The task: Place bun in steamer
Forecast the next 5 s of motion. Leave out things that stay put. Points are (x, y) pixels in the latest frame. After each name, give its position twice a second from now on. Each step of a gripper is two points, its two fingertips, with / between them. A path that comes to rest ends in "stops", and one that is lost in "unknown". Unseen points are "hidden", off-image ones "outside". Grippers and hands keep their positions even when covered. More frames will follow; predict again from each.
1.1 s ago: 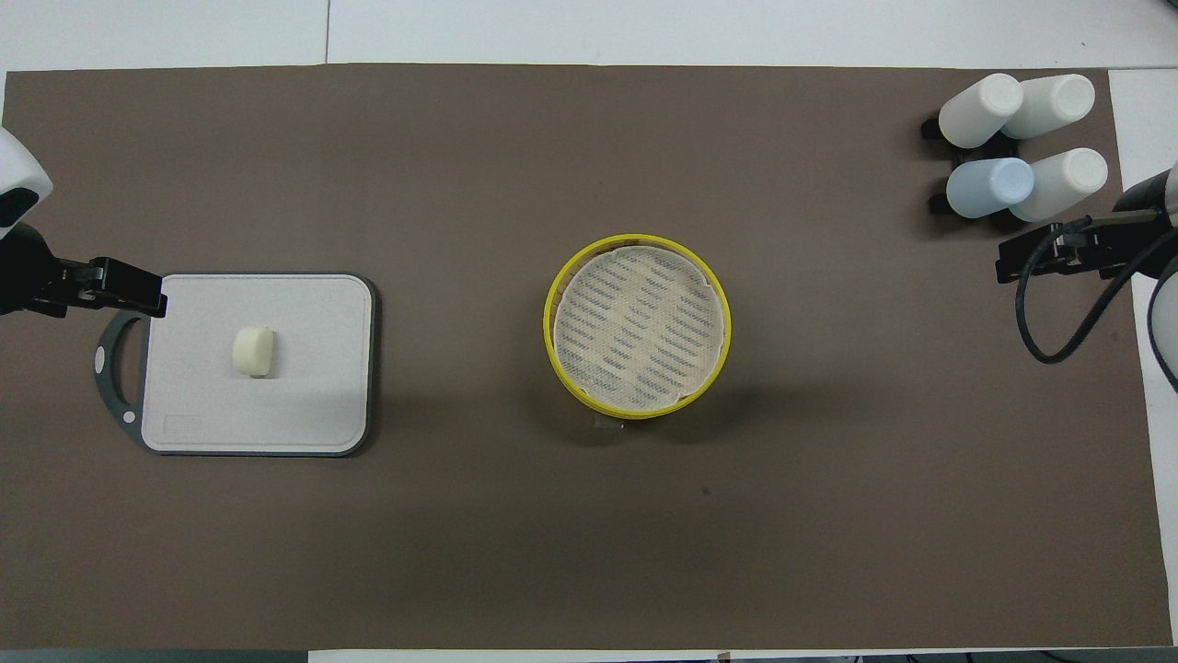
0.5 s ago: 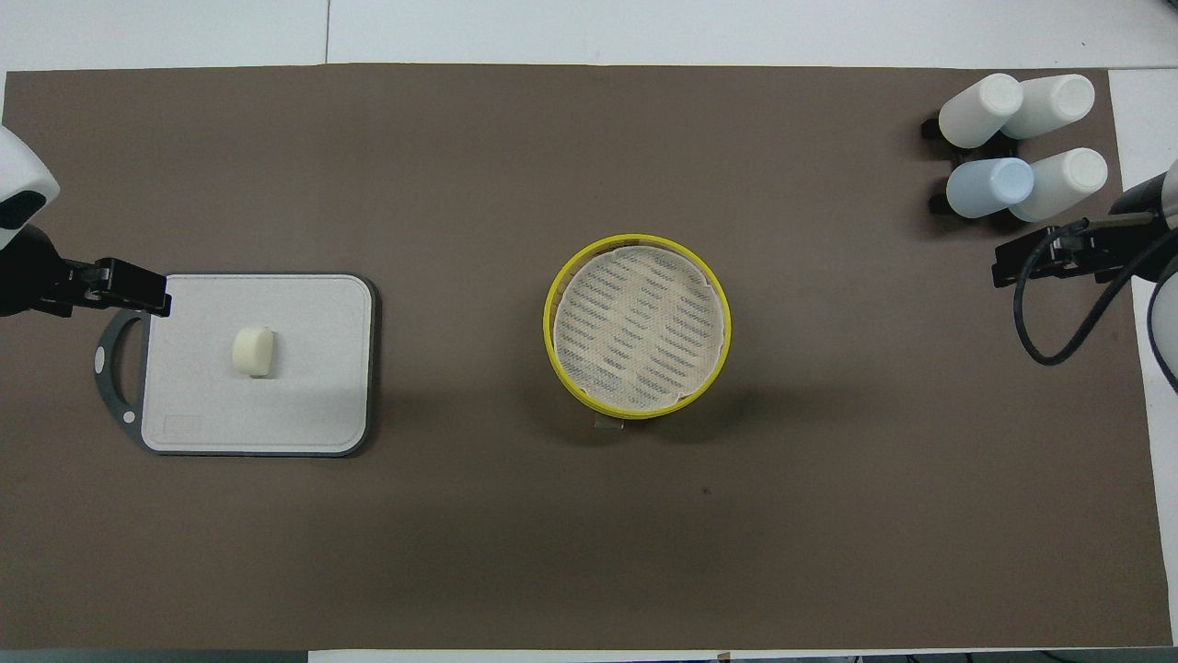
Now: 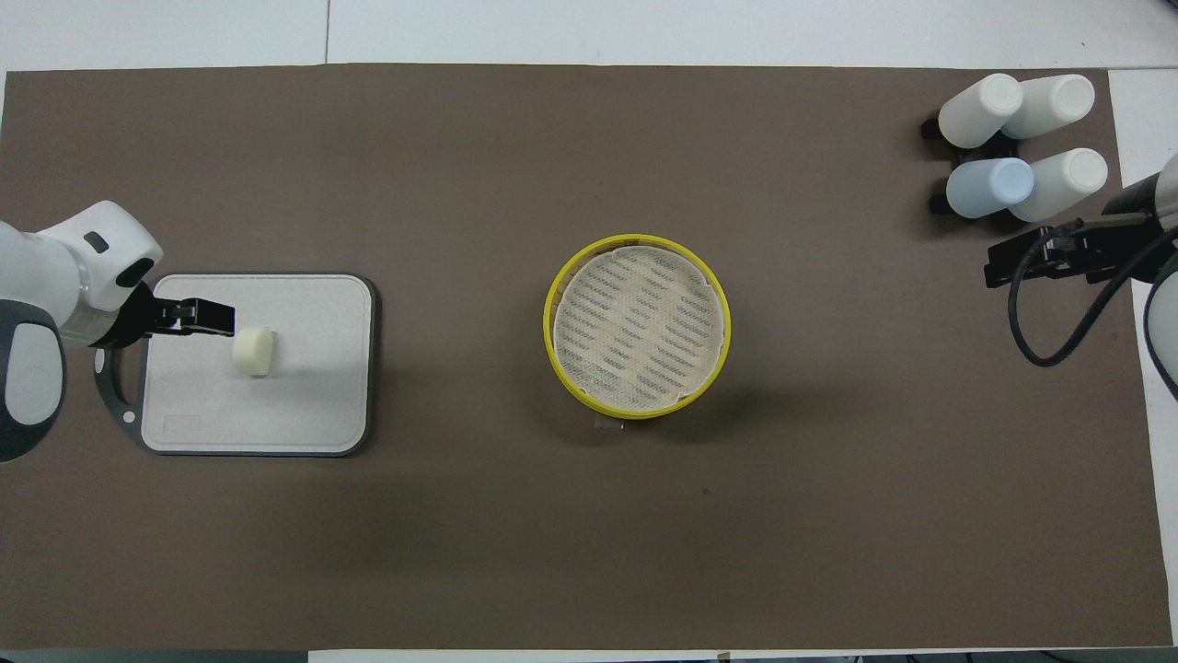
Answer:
small white bun: (254, 350) (254, 350) (254, 350) (254, 350) (254, 350) (270, 335) (317, 318) (463, 307) (583, 328) hidden hidden
yellow-rimmed woven steamer lid: (637, 326) (637, 326) (637, 326) (637, 326) (637, 326) (649, 326) (657, 326) hidden (1011, 171) (1034, 178) (1012, 183)
robot's left gripper: (226, 325)/(149, 328) (258, 336)/(189, 338) (274, 338)/(208, 340) (274, 342)/(222, 343) (267, 350)/(244, 350) (253, 322)/(229, 325) (322, 307)/(298, 315) (474, 290)/(450, 302) (630, 328)/(608, 338) (643, 339)/(621, 348) (649, 313)/(592, 341)
robot's right gripper: (1090, 271)/(994, 276) (823, 265)/(737, 261) (671, 290)/(592, 281) (587, 316)/(513, 307) (579, 321)/(510, 311) (554, 327)/(539, 324) (595, 285)/(588, 284) (821, 182)/(813, 182) (962, 168)/(955, 168) (960, 180)/(952, 180) (960, 180)/(952, 180)

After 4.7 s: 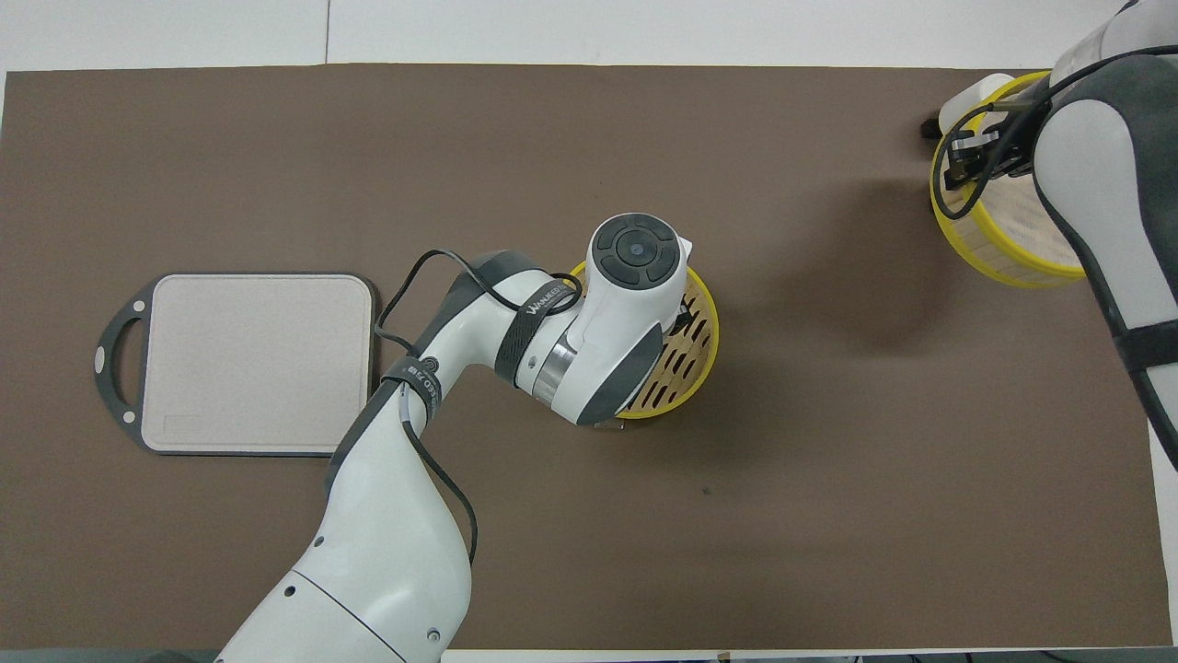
yellow-rimmed woven steamer lid: (1034, 179) (992, 187) hidden (653, 315) (636, 325) stops
robot's left gripper: (647, 338)/(615, 352) (596, 270)/(536, 308) (357, 215)/(287, 259) (244, 253)/(161, 284) (137, 304)/(42, 321) (123, 309)/(27, 321) (125, 308)/(29, 316) (131, 305)/(36, 312) (147, 301)/(51, 305) stops
robot's right gripper: (960, 180)/(952, 180) (943, 181)/(935, 181) (744, 216)/(736, 214) (588, 278)/(581, 276) (547, 308)/(540, 306) (552, 305)/(546, 303) (559, 300)/(552, 298) (559, 299)/(552, 297) (613, 283)/(556, 264) (950, 202)/(854, 207) (1112, 264)/(1011, 275)

